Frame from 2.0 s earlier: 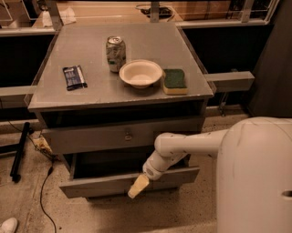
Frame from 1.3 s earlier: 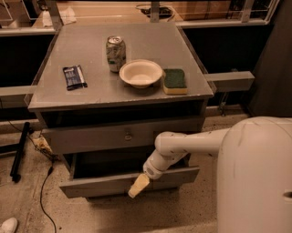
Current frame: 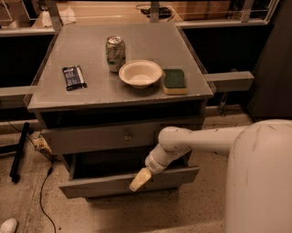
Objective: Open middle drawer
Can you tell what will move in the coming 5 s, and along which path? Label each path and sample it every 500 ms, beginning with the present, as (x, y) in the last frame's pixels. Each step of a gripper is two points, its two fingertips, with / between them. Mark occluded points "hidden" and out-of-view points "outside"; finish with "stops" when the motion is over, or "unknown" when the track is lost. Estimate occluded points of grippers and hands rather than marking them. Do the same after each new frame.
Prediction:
robot gripper: (132, 189)/(147, 182) (133, 188)/(148, 182) (134, 187)/(148, 181) (135, 186)/(146, 181) (139, 181)/(144, 182) (139, 181)/(144, 182) (141, 182)/(144, 182) stops

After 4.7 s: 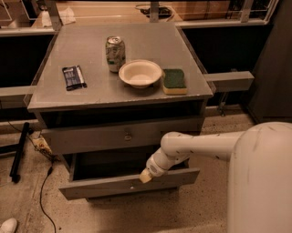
robot gripper: (142, 182)/(145, 183) (143, 182)/(145, 183) (143, 181)/(146, 183) (144, 180)/(146, 182) (144, 178)/(146, 181) (143, 177)/(145, 181) (141, 178)/(146, 181) (138, 181)/(146, 181) (134, 184)/(148, 181) (132, 189)/(150, 183) (133, 195)/(151, 188)

